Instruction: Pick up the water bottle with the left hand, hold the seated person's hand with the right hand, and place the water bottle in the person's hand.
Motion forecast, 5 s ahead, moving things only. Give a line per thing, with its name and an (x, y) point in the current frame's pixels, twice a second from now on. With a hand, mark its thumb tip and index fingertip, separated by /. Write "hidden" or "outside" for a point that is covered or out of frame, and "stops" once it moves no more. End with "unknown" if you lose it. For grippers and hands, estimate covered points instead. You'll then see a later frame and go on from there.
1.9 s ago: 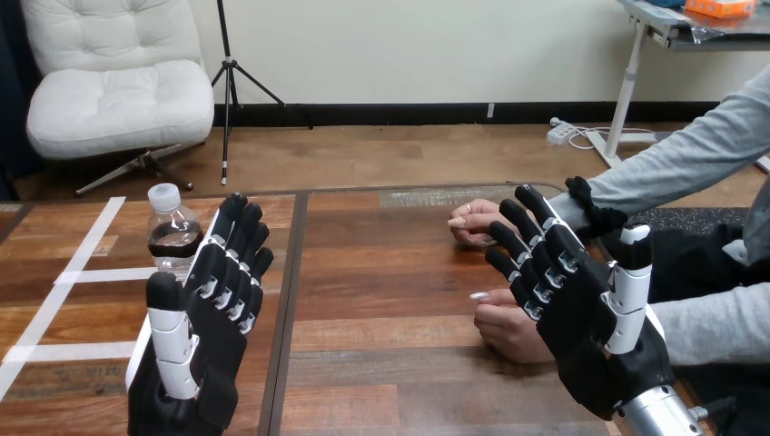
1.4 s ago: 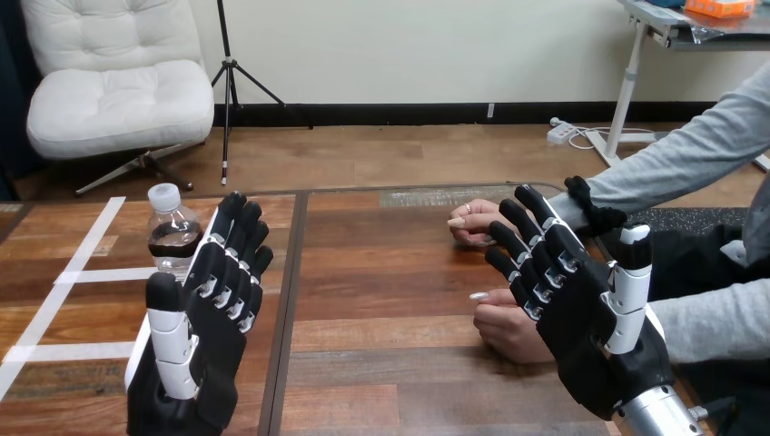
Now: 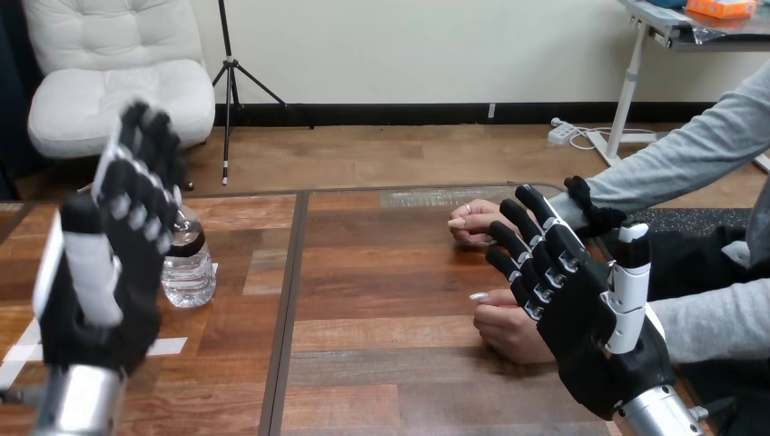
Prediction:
left robot hand: (78, 202)/(137, 107) (54, 157)/(107, 49) (36, 129)/(87, 18) (23, 100)/(65, 0) (36, 73)/(76, 0) (49, 57)/(79, 0) (55, 45)/(72, 0) (58, 39)/(70, 1) (67, 35)/(81, 14) (71, 38)/(83, 26) (75, 41)/(85, 39)

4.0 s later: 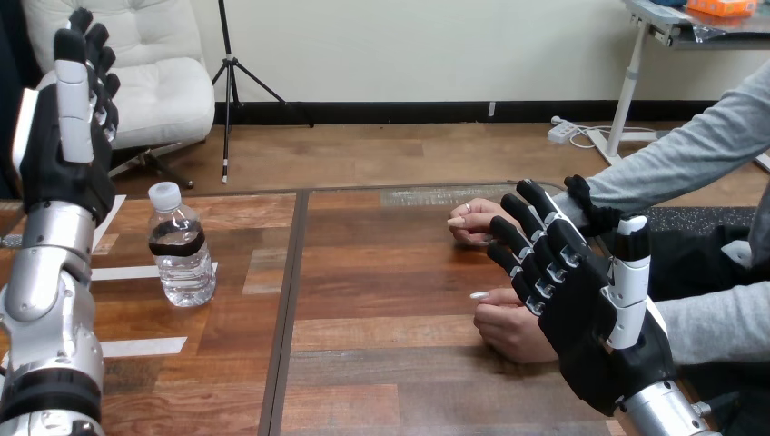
left robot hand: (67, 35)/(81, 14) (71, 38)/(83, 26) (75, 41)/(85, 39) (79, 45)/(87, 51) (84, 67)/(88, 82) (89, 76)/(89, 95) (94, 72)/(91, 96) (102, 74)/(94, 102) (113, 83)/(99, 114) (123, 88)/(104, 121) (127, 95)/(106, 127)

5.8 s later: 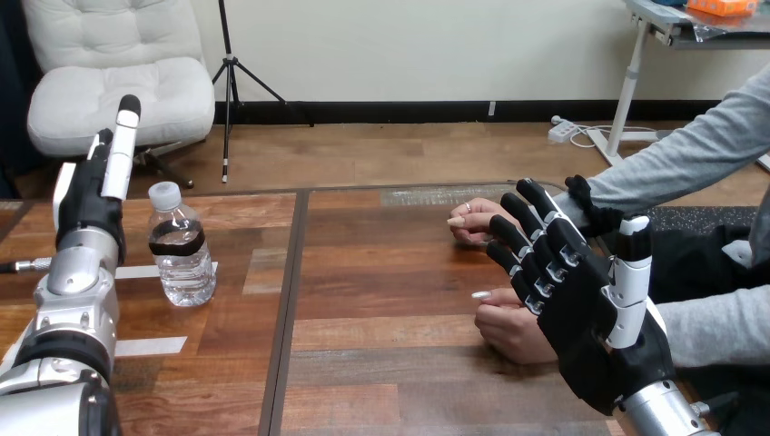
left robot hand: (130, 101)/(106, 134) (131, 112)/(106, 145) (131, 123)/(105, 157) (130, 134)/(105, 168) (136, 137)/(111, 171) (141, 145)/(114, 178) (148, 158)/(118, 193) (161, 172)/(125, 207) (165, 176)/(128, 211) (169, 180)/(128, 215) (180, 191)/(123, 221)

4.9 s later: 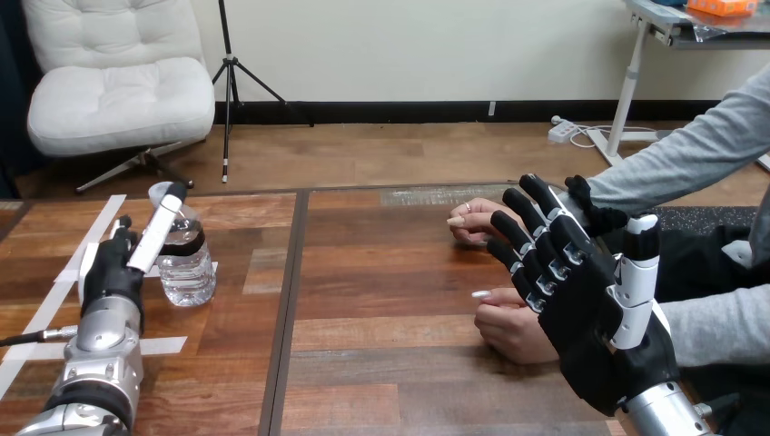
left robot hand: (178, 188)/(125, 220) (189, 202)/(115, 224) (199, 217)/(112, 226) (206, 229)/(110, 229) (213, 242)/(108, 231) (214, 246)/(105, 226) (215, 244)/(109, 222) (215, 239)/(106, 216) (214, 235)/(101, 210) (213, 230)/(96, 204) (210, 229)/(104, 200)

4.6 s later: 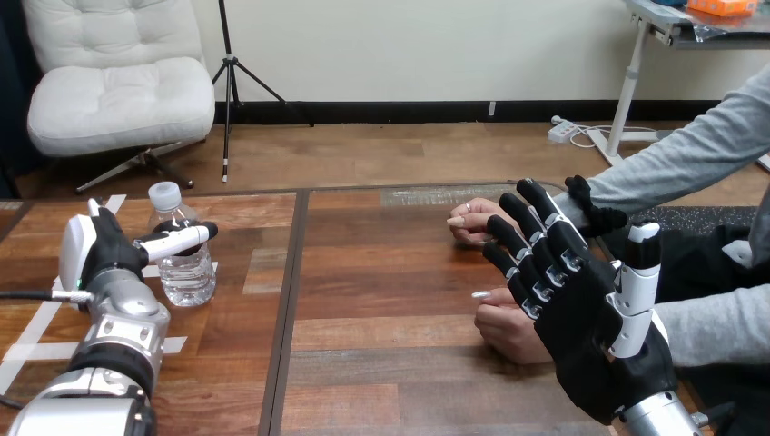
left robot hand: (213, 229)/(95, 202) (209, 229)/(106, 200) (205, 230)/(117, 197) (204, 229)/(127, 194) (210, 228)/(135, 193) (221, 220)/(141, 195) (228, 213)/(142, 196) (232, 209)/(142, 196) (227, 213)/(143, 192) (217, 217)/(148, 192) (211, 212)/(153, 192)

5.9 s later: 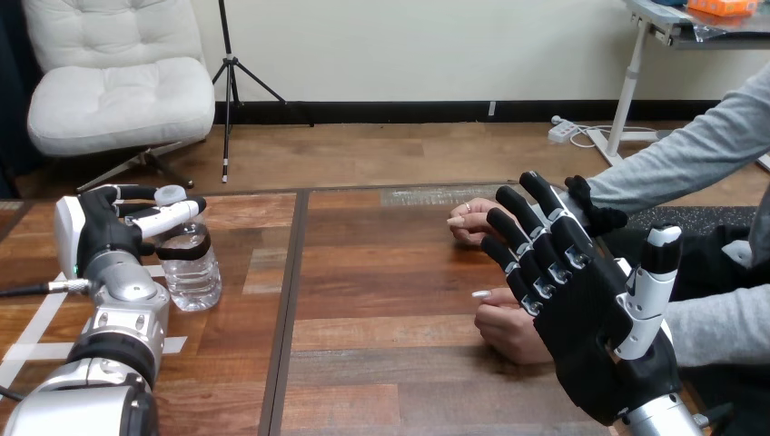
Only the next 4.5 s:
clear water bottle: (185, 251) (188, 251) (189, 251) (190, 251) (191, 251) (192, 250) (193, 249) (194, 248) (200, 245) (206, 240)
left robot hand: (201, 204)/(162, 194) (202, 202)/(164, 193) (203, 201)/(165, 193) (204, 201)/(166, 193) (205, 201)/(167, 192) (206, 201)/(168, 191) (208, 201)/(170, 190) (209, 201)/(171, 188) (212, 197)/(174, 181) (215, 191)/(176, 173)

